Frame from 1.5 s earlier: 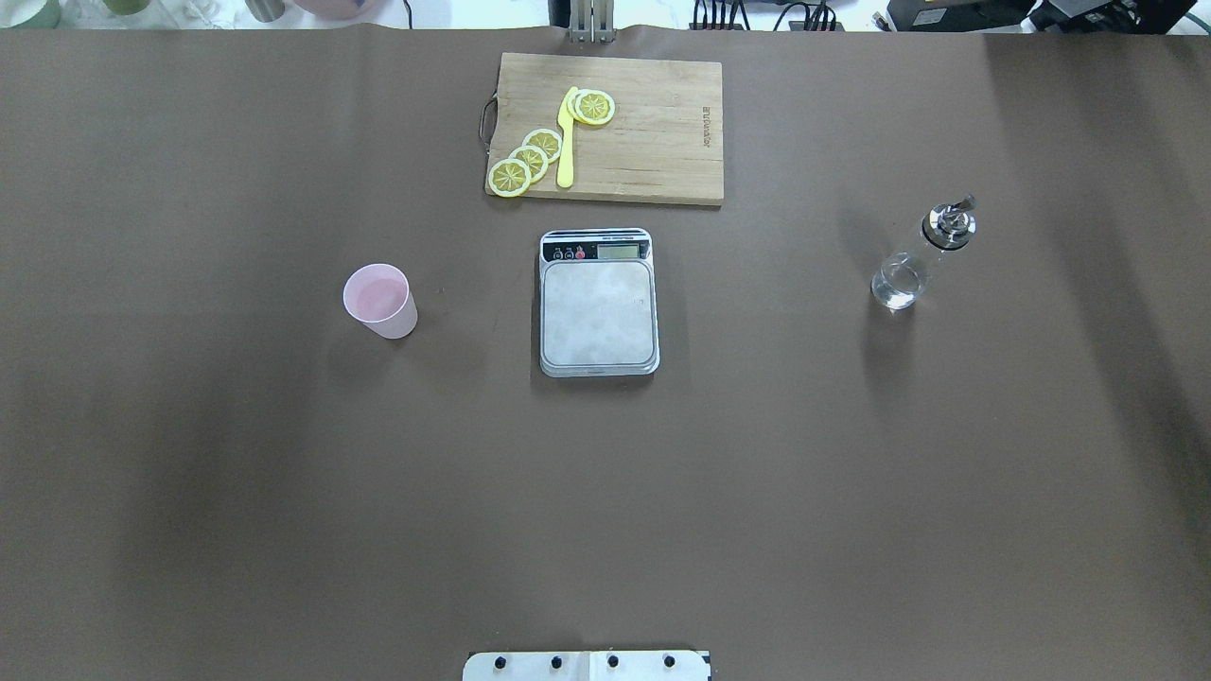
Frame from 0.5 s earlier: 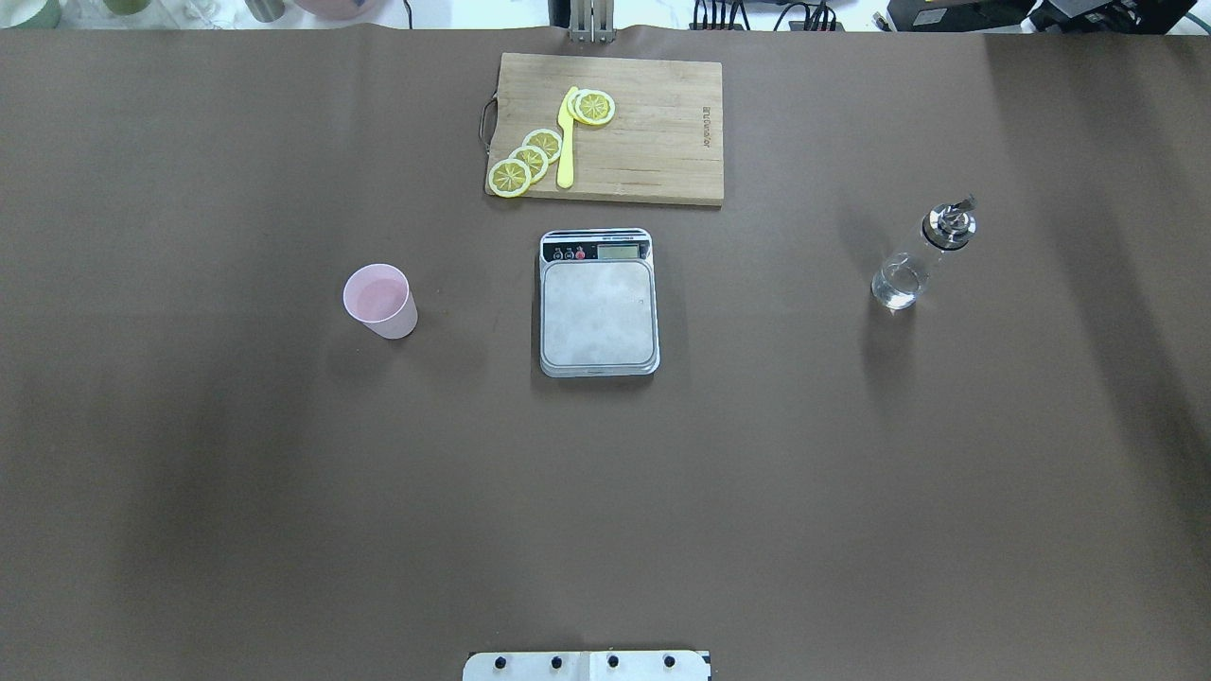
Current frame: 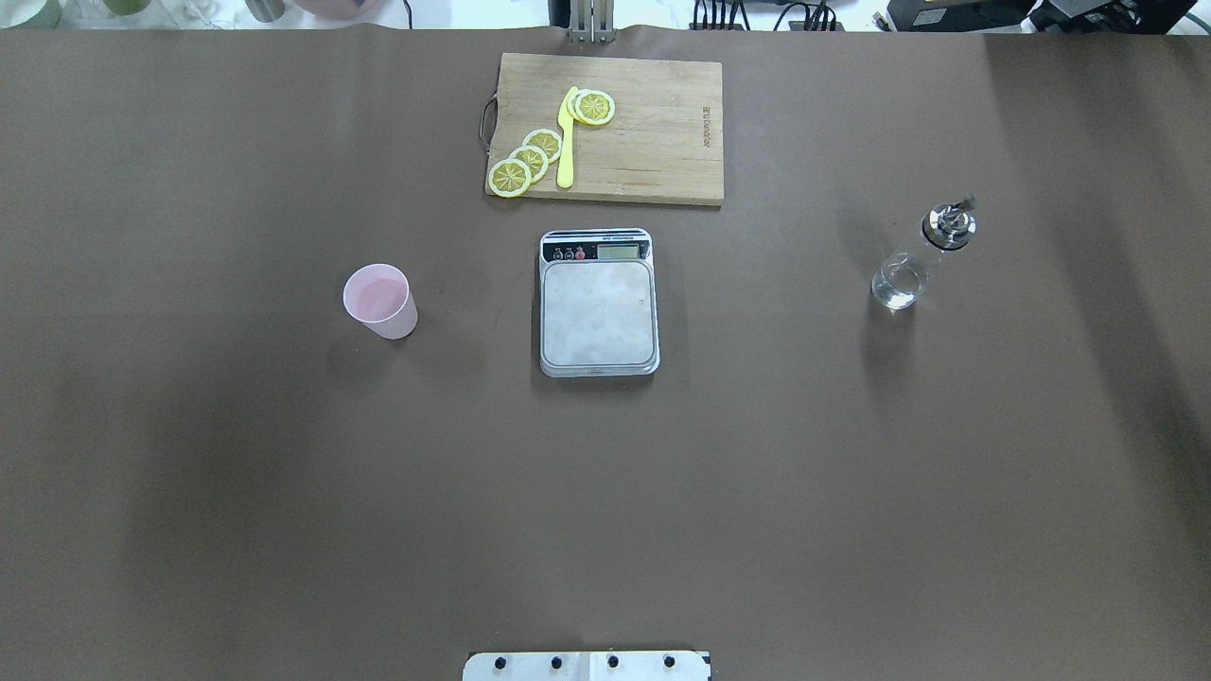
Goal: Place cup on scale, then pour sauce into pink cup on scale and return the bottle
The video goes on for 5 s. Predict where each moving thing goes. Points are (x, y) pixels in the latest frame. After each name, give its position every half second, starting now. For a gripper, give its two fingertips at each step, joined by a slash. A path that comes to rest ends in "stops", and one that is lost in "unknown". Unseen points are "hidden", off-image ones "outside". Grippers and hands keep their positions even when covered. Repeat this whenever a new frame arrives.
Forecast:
pink plastic cup: (380, 301) (380, 301) (380, 301) (380, 301) (380, 301) (381, 301) (384, 301) (399, 249) (500, 225) (582, 268) (590, 282)
robot's left gripper: outside outside (181, 206)/(262, 200) (301, 267)/(376, 258) (310, 281)/(381, 272) (319, 301)/(383, 294) (348, 303)/(367, 300) (365, 258)/(367, 258) (473, 237)/(475, 236) (548, 278)/(550, 277) (562, 294)/(563, 293)
robot's right gripper: outside outside outside outside outside outside outside outside outside (1174, 78)/outside (1099, 83)/(1180, 74)

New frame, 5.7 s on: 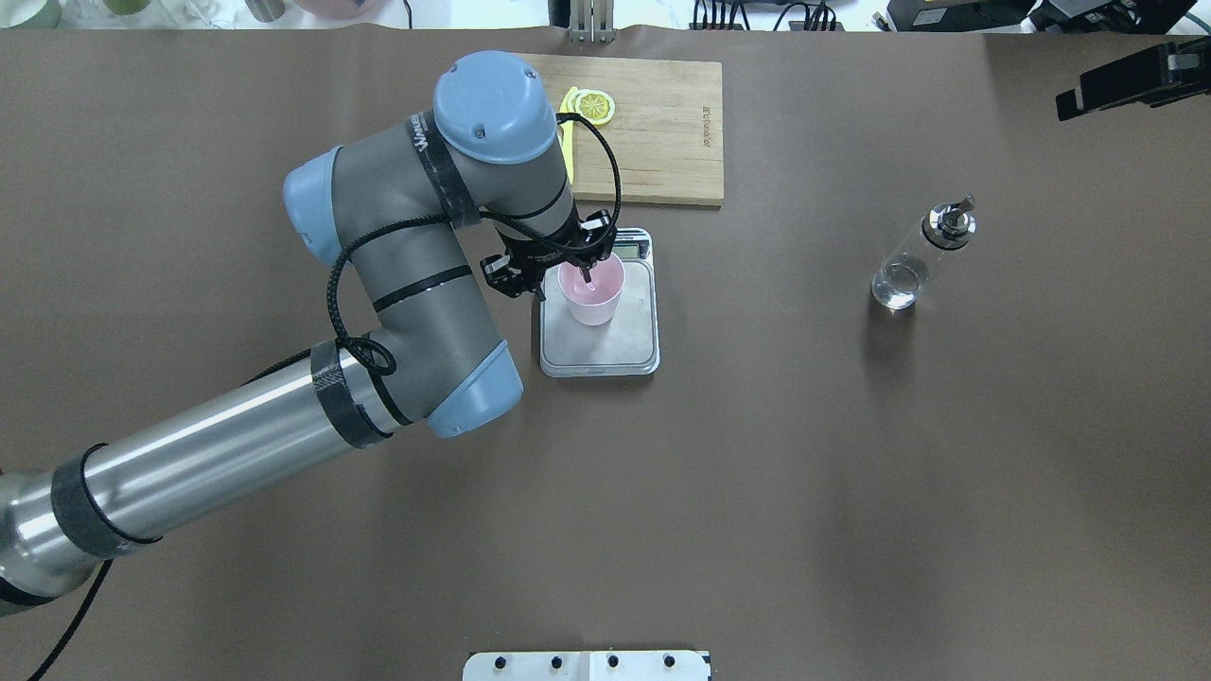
robot's left gripper: (543, 291)/(578, 277) (459, 269)/(532, 239) (397, 249)/(472, 224) (368, 242)/(444, 219) (363, 243)/(438, 220) (358, 246)/(433, 223) stops
robot's right gripper: (1063, 110)/(1147, 98) (1032, 196)/(1114, 178) (979, 275)/(1054, 252) (941, 288)/(1011, 271) (927, 276)/(997, 264) (909, 283)/(977, 274) (890, 292)/(958, 285) (886, 293)/(954, 284) (885, 283)/(953, 275) (877, 270)/(945, 262) (876, 265)/(938, 257)

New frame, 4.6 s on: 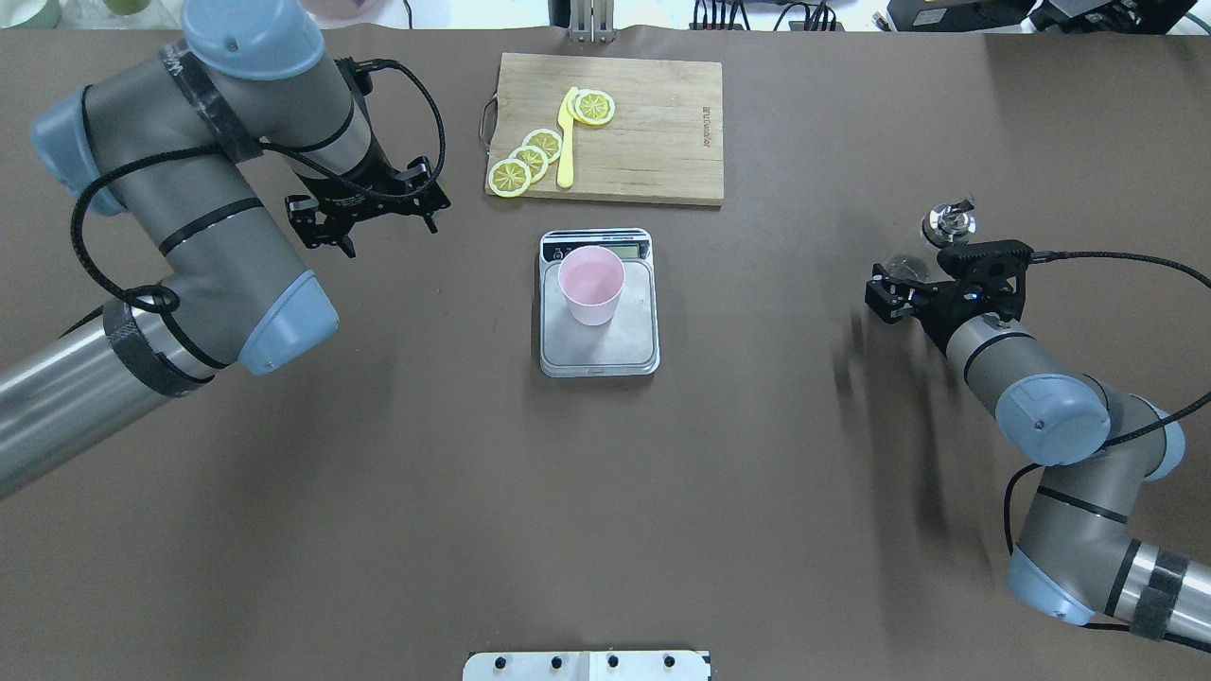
clear glass bottle with metal spout: (921, 257) (907, 237) (892, 216) (833, 201) (777, 217) (753, 223) (749, 197) (745, 186) (742, 189) (743, 192) (746, 202)
robot's left gripper: (355, 249)/(429, 227) (354, 248)/(429, 226) (344, 236)/(419, 215) (247, 191)/(325, 181) (157, 169)/(239, 167) (139, 172)/(221, 170) (130, 171)/(212, 169) stops
robot's right gripper: (875, 269)/(942, 261) (883, 260)/(930, 254) (882, 235)/(933, 222) (826, 207)/(877, 183) (774, 233)/(811, 199) (762, 230)/(781, 193) (764, 199)/(771, 162) (762, 182)/(762, 150) (756, 181)/(753, 154) (755, 182)/(754, 155) (758, 197)/(769, 168)

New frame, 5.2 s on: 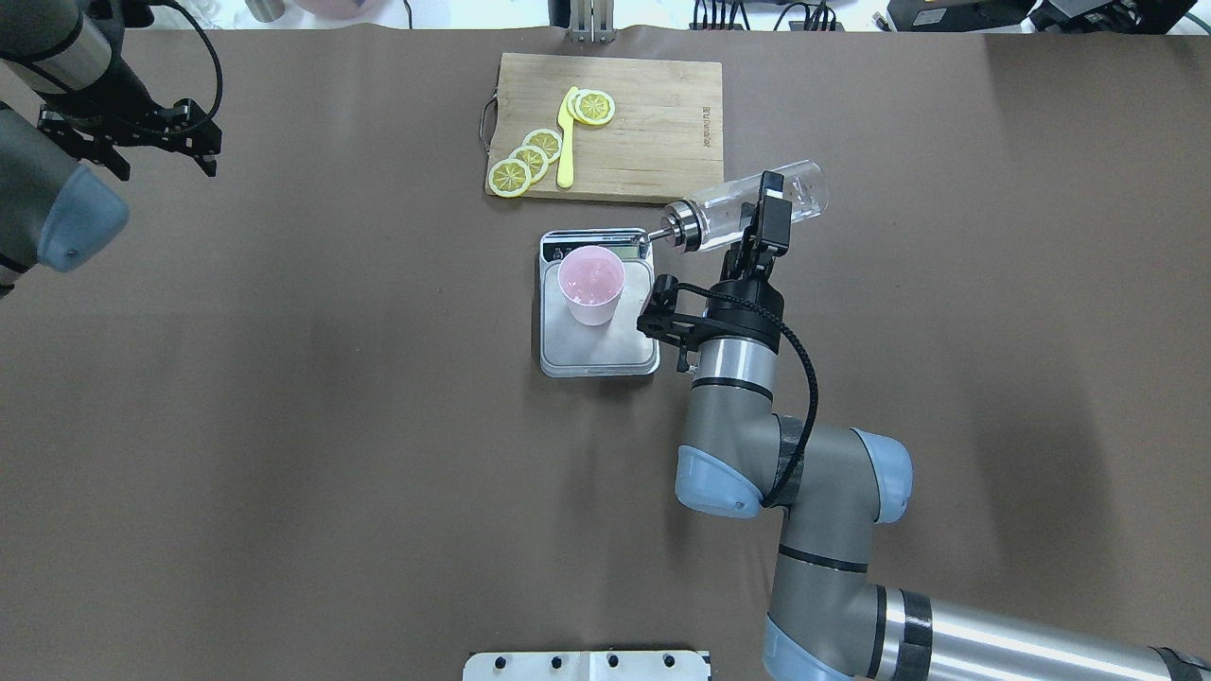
clear glass bottle with metal spout: (747, 206) (764, 196) (863, 177) (935, 193) (1007, 208) (1039, 222) (1049, 236) (1040, 250) (1017, 269) stops
robot's left gripper: (129, 172)/(210, 170) (128, 163)/(210, 161) stops
robot's right gripper: (749, 204)/(770, 173) (754, 200)/(793, 167) (852, 175)/(906, 148) (934, 176)/(989, 161) (977, 216)/(1026, 212) (1003, 235)/(1051, 231) (1011, 247)/(1059, 243) (1000, 256)/(1047, 251) (984, 265)/(1033, 259) (970, 277)/(1038, 268) (1011, 310)/(1081, 298)

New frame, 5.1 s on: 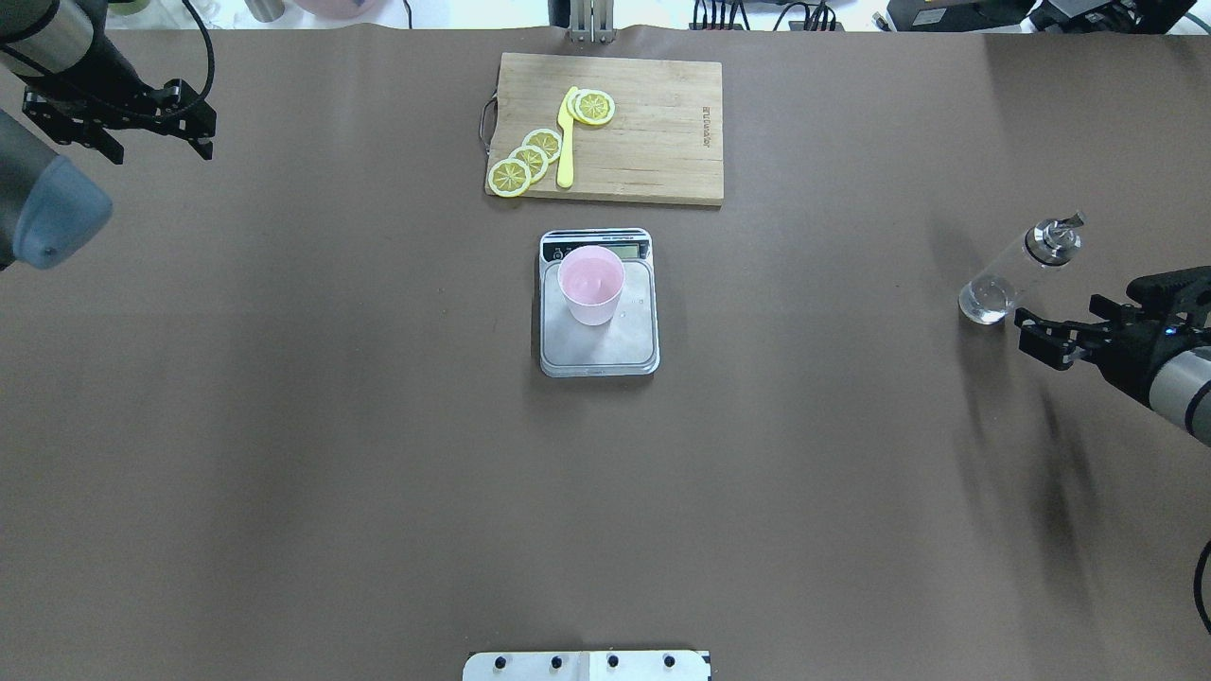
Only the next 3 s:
robot's left gripper: (123, 155)/(206, 153) (121, 154)/(204, 153) (97, 148)/(181, 147) outside/(48, 122) outside outside outside
robot's right gripper: (1015, 314)/(1085, 301) (1056, 307)/(1129, 291) (1145, 209)/outside outside outside outside outside

